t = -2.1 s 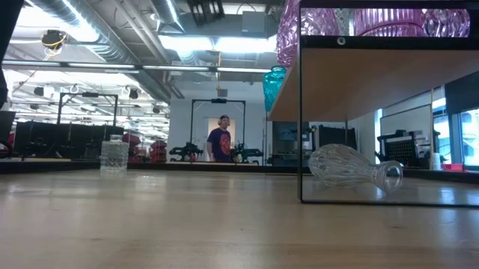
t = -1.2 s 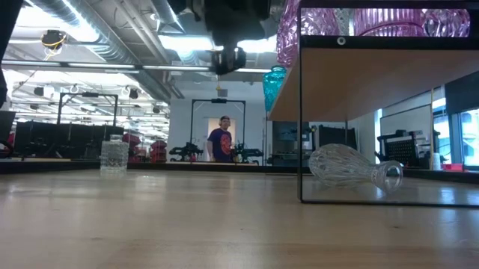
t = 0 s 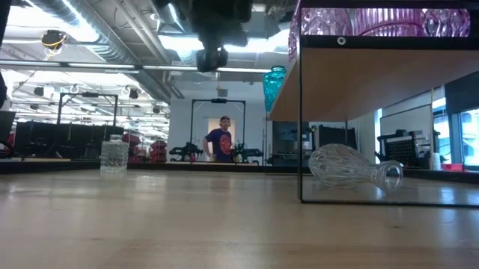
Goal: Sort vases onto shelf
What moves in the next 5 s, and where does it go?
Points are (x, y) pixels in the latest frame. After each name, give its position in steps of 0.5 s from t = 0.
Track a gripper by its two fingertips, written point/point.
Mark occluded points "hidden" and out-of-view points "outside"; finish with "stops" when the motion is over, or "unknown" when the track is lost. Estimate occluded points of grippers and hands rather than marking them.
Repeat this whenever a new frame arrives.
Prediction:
wooden shelf with black metal frame: (378, 88) (345, 90) (313, 92) (280, 94) (261, 95) (242, 96) (231, 96) stops
pink tapered glass vase: (320, 20) (287, 24) (254, 27) (222, 31) (205, 35) (188, 39) (178, 42) stops
pink ribbed glass vase: (390, 13) (350, 15) (311, 18) (271, 20) (249, 24) (228, 29) (215, 31) stops
pink round glass vase: (443, 19) (403, 21) (363, 23) (323, 25) (299, 29) (274, 32) (259, 34) stops
teal glass vase: (278, 90) hidden hidden hidden hidden hidden (315, 93) stops
robot's left gripper: (244, 48)/(244, 48) (214, 51)/(214, 51) (192, 58)/(192, 58) (182, 48)/(182, 48) (163, 56)/(163, 56) (134, 53)/(134, 53) (125, 55)/(125, 55) (124, 56)/(124, 56) (134, 54)/(134, 54) stops
robot's right gripper: outside outside (407, 67)/(407, 67) (353, 75)/(353, 75) (333, 80)/(333, 80) (292, 83)/(292, 83) (279, 86)/(279, 86) (372, 63)/(382, 79) (366, 116)/(398, 141) (370, 167)/(395, 178) (395, 158)/(399, 161)

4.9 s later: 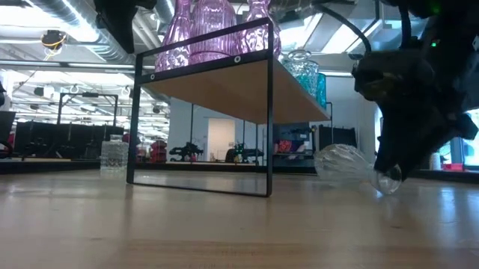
clear teardrop glass vase: (354, 168) (380, 167) (389, 168) (391, 168) (393, 167) (419, 122) (463, 36) hidden hidden hidden hidden
robot's left gripper: (132, 55)/(132, 55) (129, 75)/(129, 75) (113, 95)/(113, 95) (112, 85)/(112, 85) (108, 85)/(108, 85) (109, 86)/(109, 86) (116, 83)/(116, 83) (121, 80)/(121, 80) (122, 77)/(122, 77) (128, 75)/(128, 75) (128, 75)/(128, 75)
robot's right gripper: (385, 167)/(393, 171) (433, 93)/(434, 95) (381, 93)/(392, 104) (381, 130)/(419, 151) (379, 177)/(411, 187) (410, 125)/(417, 131) outside outside outside outside outside

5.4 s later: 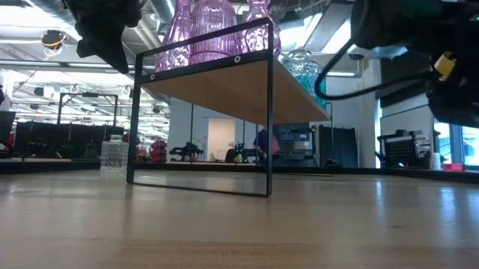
wooden shelf with black metal frame: (230, 96) (230, 96) (230, 96) (230, 96) (230, 96) (230, 96) (231, 96) (233, 96) (235, 96) (250, 94) (265, 92)
clear teardrop glass vase: hidden hidden hidden hidden hidden hidden hidden hidden (421, 15) (403, 11) (386, 7)
pink tapered glass vase: (177, 42) (177, 42) (177, 42) (177, 42) (177, 42) (177, 42) (178, 42) (180, 41) (182, 40) (201, 35) (220, 29)
pink ribbed glass vase: (214, 31) (214, 31) (214, 31) (214, 31) (214, 31) (214, 31) (215, 31) (218, 30) (220, 29) (244, 24) (269, 19)
pink round glass vase: (258, 34) (258, 34) (258, 34) (258, 34) (258, 34) (258, 34) (260, 33) (263, 33) (266, 32) (293, 27) (319, 23)
robot's left gripper: (127, 74)/(127, 74) (126, 73)/(126, 73) (126, 74)/(126, 74) (124, 75)/(124, 75) (123, 75)/(123, 75) (123, 75)/(123, 75) (123, 79)/(123, 79) (127, 114)/(127, 114) (148, 119)/(148, 119) (171, 84)/(171, 84) (203, 66)/(203, 66)

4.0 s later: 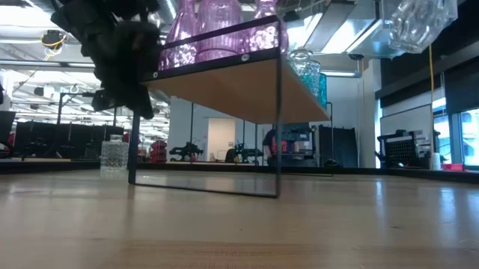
wooden shelf with black metal frame: (235, 96) (250, 94) (265, 92) (280, 90) (287, 89) (294, 89) (299, 88) stops
clear teardrop glass vase: (421, 15) (403, 11) (386, 7) (368, 4) hidden hidden hidden hidden hidden hidden hidden
pink tapered glass vase: (182, 40) (201, 35) (220, 29) (239, 23) (242, 22) (246, 20) (251, 19) (257, 19) stops
pink ribbed glass vase: (220, 29) (244, 24) (269, 19) (293, 13) (298, 13) (303, 12) (308, 11) (316, 10) (324, 10) (319, 10) (319, 10)
pink round glass vase: (266, 32) (293, 27) (319, 23) (346, 18) (350, 17) (354, 17) (360, 16) (368, 16) (376, 16) stops
robot's left gripper: (148, 119)/(148, 119) (171, 84)/(171, 84) (203, 66)/(203, 66) (201, 75)/(201, 75) (182, 74)/(182, 74) (188, 82)/(188, 82) (212, 66)/(212, 66) (234, 60)/(234, 60) (217, 71)/(217, 71) (207, 53)/(207, 53) (207, 54)/(207, 54)
robot's right gripper: outside outside outside outside outside outside outside outside (354, 2)/(354, 2) (324, 11)/(324, 12) (309, 9)/(311, 16)

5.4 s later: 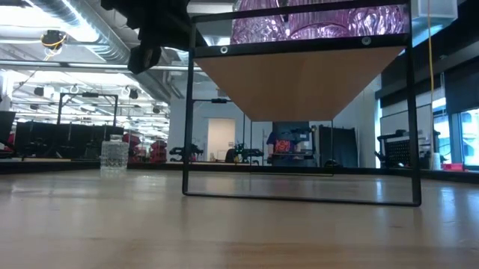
wooden shelf with black metal frame: (299, 88) (299, 88) (299, 88) (299, 88) (299, 88) (299, 88) (299, 88) (299, 88) (299, 88) (304, 88) (341, 84)
pink tapered glass vase: (259, 19) (259, 19) (259, 19) (259, 19) (259, 19) (254, 19) (249, 19) (242, 20) (242, 20) (245, 19) (291, 11)
pink ribbed glass vase: (319, 10) (319, 10) (319, 10) (319, 10) (319, 10) (312, 11) (306, 11) (299, 11) (299, 11) (302, 10) (358, 5)
pink round glass vase: (376, 16) (376, 16) (376, 16) (376, 16) (376, 16) (368, 16) (361, 16) (352, 16) (352, 16) (357, 16) (410, 12)
robot's left gripper: (207, 54)/(207, 54) (206, 55)/(206, 55) (205, 56)/(205, 56) (205, 56)/(205, 56) (192, 51)/(192, 51) (171, 83)/(171, 83) (171, 82)/(171, 82) (167, 77)/(167, 77) (185, 84)/(185, 84) (205, 75)/(205, 75) (262, 53)/(262, 53)
robot's right gripper: (299, 7)/(303, 18) (294, 5)/(299, 18) outside/(293, 12) outside/(298, 11) outside (383, 14)/(391, 21) (394, 34)/(399, 37) (401, 30)/(405, 33) outside outside outside

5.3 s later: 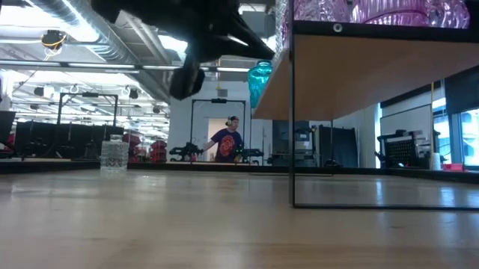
robot's left gripper: (269, 57)/(269, 57) (221, 40)/(221, 40) (216, 18)/(216, 18) (216, 20)/(216, 20) (210, 34)/(210, 33) (211, 35)/(211, 35) (211, 35)/(211, 35) (211, 35)/(211, 35) outside outside outside
robot's right gripper: outside outside (390, 25)/(437, 51) (347, 54)/(393, 74) (348, 62)/(399, 80) (367, 70)/(403, 80) (365, 58)/(398, 67) (348, 29)/(377, 42) outside outside outside

